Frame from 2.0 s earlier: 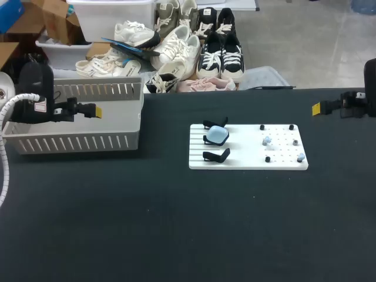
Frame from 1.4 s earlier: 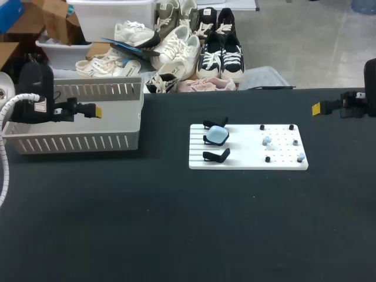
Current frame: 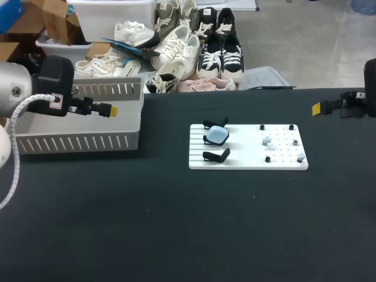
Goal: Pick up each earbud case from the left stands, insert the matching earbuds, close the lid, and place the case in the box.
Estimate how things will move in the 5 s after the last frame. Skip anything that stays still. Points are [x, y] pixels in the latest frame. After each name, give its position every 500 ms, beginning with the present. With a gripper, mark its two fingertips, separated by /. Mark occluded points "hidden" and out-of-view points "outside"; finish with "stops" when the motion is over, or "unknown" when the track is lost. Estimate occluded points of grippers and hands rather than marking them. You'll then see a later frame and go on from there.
robot's left gripper: [89, 108]/[114, 113] [134, 91]/[149, 109] [169, 89]/[177, 113] [182, 101]/[191, 126] [192, 105]/[200, 130] [195, 109]/[201, 132] [195, 111]/[202, 133] [195, 110]/[203, 133] [199, 115]/[204, 139] [204, 119]/[209, 143] [208, 120]/[212, 143]

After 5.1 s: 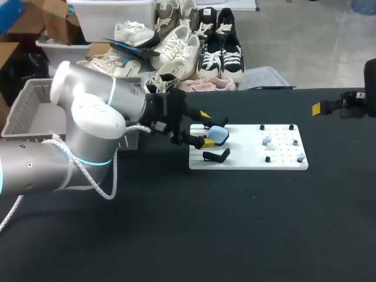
light blue earbud case: [217, 135] [217, 135] [217, 135] [217, 135] [217, 135] [217, 135] [217, 135] [217, 135] [217, 130] [221, 123] [227, 115]
robot's left gripper: [209, 120]/[212, 143] [211, 122]/[214, 145] [212, 123]/[214, 146] [212, 125]/[214, 144] [213, 127]/[214, 143] [214, 130]/[215, 142] [215, 132]/[216, 142] [216, 134]/[216, 140] [216, 132]/[216, 138] [215, 127]/[216, 133] [220, 116]/[222, 123]
robot's right gripper: [315, 111]/[341, 113] [315, 111]/[341, 113] [315, 111]/[341, 113] [315, 111]/[341, 113] [315, 111]/[341, 113] [315, 111]/[341, 113] [315, 111]/[341, 113] [315, 111]/[341, 113] [315, 111]/[341, 113] [315, 111]/[341, 113] [299, 117]/[325, 116]

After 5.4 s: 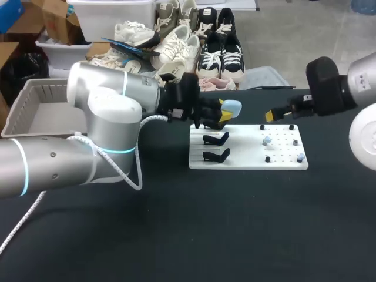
light blue earbud case: [231, 109] [238, 109] [245, 109] [247, 111] [249, 113] [249, 116] [244, 117] [246, 117] [244, 120] stops
robot's left gripper: [229, 108]/[230, 115] [239, 107]/[241, 114] [245, 108]/[246, 116] [247, 111]/[248, 118] [248, 112]/[248, 120] [248, 117]/[249, 124] [245, 118]/[245, 126] [246, 117]/[247, 125] [244, 121]/[245, 129] stops
robot's right gripper: [270, 119]/[294, 115] [253, 120]/[276, 116] [251, 119]/[272, 115] [253, 116]/[274, 113] [253, 114]/[275, 110] [257, 102]/[279, 98] [271, 107]/[295, 104] [274, 119]/[299, 116] [281, 126]/[308, 124] [284, 132]/[312, 130] [284, 142]/[314, 137]

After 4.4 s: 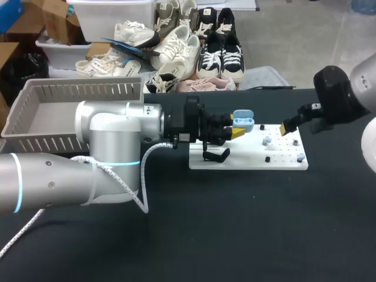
robot's right gripper: [283, 132]/[311, 130] [285, 140]/[315, 136] [282, 152]/[314, 144] [281, 156]/[315, 144] [288, 160]/[321, 148] [291, 163]/[324, 153] [288, 167]/[321, 157] [286, 164]/[319, 154] [291, 163]/[316, 155] [297, 161]/[312, 156] [298, 161]/[311, 157]

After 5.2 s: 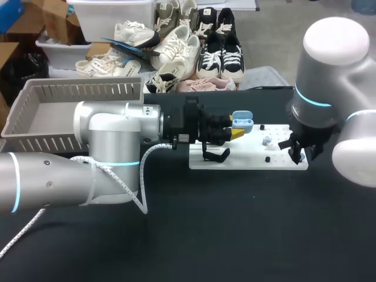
light blue earbud: [301, 157] [302, 157] [303, 156] [303, 155] [304, 154] [304, 154] [302, 154] [298, 151] [287, 133] [272, 121] [258, 117]
robot's right gripper: [298, 160]/[311, 156] [300, 159]/[309, 157] [302, 159]/[307, 157] [301, 155]/[307, 154] [303, 155]/[309, 154] [303, 155]/[309, 154] [302, 157]/[308, 157] [299, 153]/[305, 155] [285, 132]/[291, 134] [265, 118]/[271, 120] [250, 109]/[255, 112]

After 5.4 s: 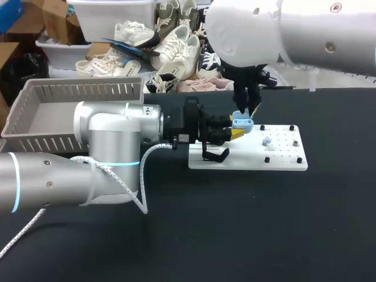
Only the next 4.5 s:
robot's right gripper: [247, 113]/[252, 114] [244, 116]/[249, 117] [243, 118]/[248, 119] [245, 119]/[250, 121] stops

